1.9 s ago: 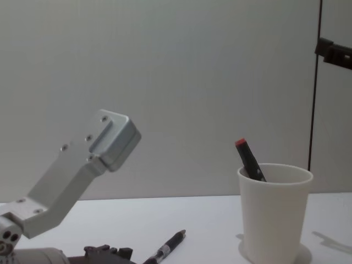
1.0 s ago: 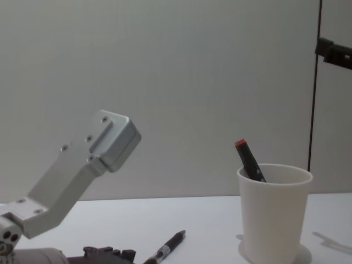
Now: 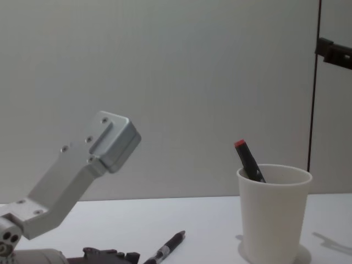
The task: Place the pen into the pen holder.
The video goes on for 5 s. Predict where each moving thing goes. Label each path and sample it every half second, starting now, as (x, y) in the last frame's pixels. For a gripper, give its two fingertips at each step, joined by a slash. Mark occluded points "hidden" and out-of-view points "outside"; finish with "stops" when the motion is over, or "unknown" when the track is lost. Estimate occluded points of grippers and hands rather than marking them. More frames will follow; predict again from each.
black ballpoint pen: (158, 256) (158, 256) (159, 257) (161, 257) (164, 258) (163, 241) (156, 182) (144, 115) (140, 61) (166, 59) (180, 61)
left gripper: (134, 257)/(170, 263) (136, 258)/(165, 263) (139, 259)/(161, 263) (141, 261)/(157, 263) (142, 261)/(156, 263) (139, 244)/(154, 249) (133, 185)/(148, 189) (121, 120)/(136, 124) (116, 67)/(131, 71) (143, 65)/(157, 69) (157, 67)/(171, 71)
right gripper: (319, 47)/(327, 46) (319, 47)/(327, 46) (319, 47)/(327, 46) (319, 47)/(327, 46) (319, 47)/(327, 46) (319, 47)/(327, 46) (319, 47)/(327, 46) (319, 45)/(326, 45) (314, 35)/(323, 37) (300, 11)/(313, 22) (287, 4)/(311, 25)

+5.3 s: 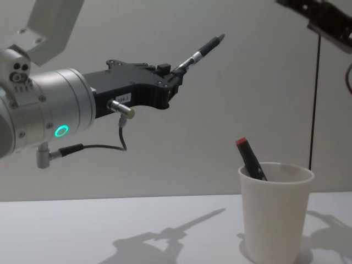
right gripper: (279, 0)/(310, 26) (266, 26)/(294, 60) (240, 37)/(264, 81) (233, 35)/(255, 81) (231, 31)/(252, 78) (220, 23)/(238, 73) (201, 22)/(219, 72) (185, 24)/(204, 75) (183, 31)/(199, 72) (184, 40)/(196, 68) (185, 46)/(195, 65)

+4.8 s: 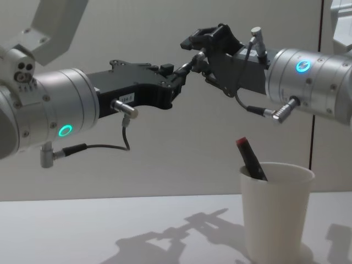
black ballpoint pen: (191, 63) (191, 63) (191, 63) (194, 59) (216, 22) (250, 2) (284, 4) (309, 32) (324, 92) (321, 104) (315, 65)
black marker with red end: (264, 194) (264, 194) (264, 194) (264, 194) (264, 194) (264, 194) (264, 194) (264, 194) (263, 194) (260, 194) (257, 196)
left gripper: (169, 68)/(183, 73) (167, 67)/(186, 74) (164, 66)/(189, 75) (157, 63)/(197, 78) (152, 61)/(201, 81) stops
right gripper: (185, 45)/(195, 66) (186, 47)/(194, 64) (188, 50)/(194, 63) (190, 47)/(196, 58) (212, 15)/(220, 21) (247, 0)/(254, 1) (279, 1)/(287, 2) (297, 19)/(306, 24) (310, 80)/(319, 81) (306, 92)/(316, 94) (300, 49)/(310, 51)

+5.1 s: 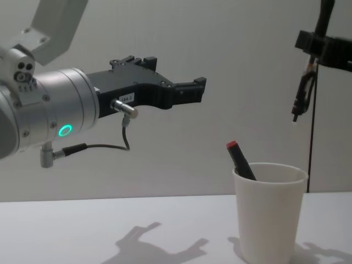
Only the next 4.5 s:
black ballpoint pen: (313, 57) (300, 77) (292, 128) (284, 180) (281, 200) stops
left gripper: (152, 61)/(202, 81) (152, 61)/(202, 81) (152, 61)/(202, 81) (152, 61)/(202, 81) (152, 61)/(202, 81) (152, 61)/(202, 81) (145, 74)/(195, 94) (133, 96)/(184, 114) (124, 114)/(175, 130) (124, 114)/(175, 130)
right gripper: (299, 40)/(309, 42) (285, 64)/(295, 67) (272, 70)/(283, 72) (258, 75)/(271, 77) (263, 72)/(275, 74) (310, 57)/(322, 60) (333, 65)/(345, 68) (327, 90)/(337, 95) (309, 135)/(317, 137) (305, 142)/(315, 144)

